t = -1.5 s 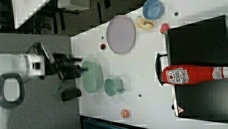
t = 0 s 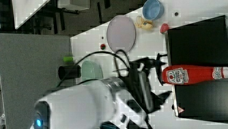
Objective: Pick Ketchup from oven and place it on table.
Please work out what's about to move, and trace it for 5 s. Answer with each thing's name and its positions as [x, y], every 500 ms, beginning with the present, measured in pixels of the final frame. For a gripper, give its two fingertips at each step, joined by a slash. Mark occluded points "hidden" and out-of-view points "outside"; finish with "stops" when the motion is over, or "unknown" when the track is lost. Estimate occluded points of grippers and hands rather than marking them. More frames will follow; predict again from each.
red ketchup bottle: [195, 74] [195, 74] [188, 71] [182, 68] [129, 58] [85, 54] [107, 67] [119, 67] [131, 68] [137, 68] [137, 68]
robot gripper: [166, 63]/[172, 92] [188, 59]/[188, 86] [180, 59]/[181, 83] [172, 58]/[174, 79] [120, 52]/[129, 70] [79, 52]/[90, 63] [101, 64]/[110, 74] [109, 60]/[118, 71] [116, 57]/[125, 68] [101, 51]/[110, 64] [64, 43]/[76, 58]

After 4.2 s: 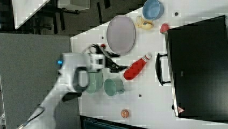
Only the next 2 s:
robot gripper: [120, 56]/[128, 67] [83, 47]/[94, 61] [67, 46]/[78, 61] [82, 55]/[88, 69] [79, 56]/[86, 71]

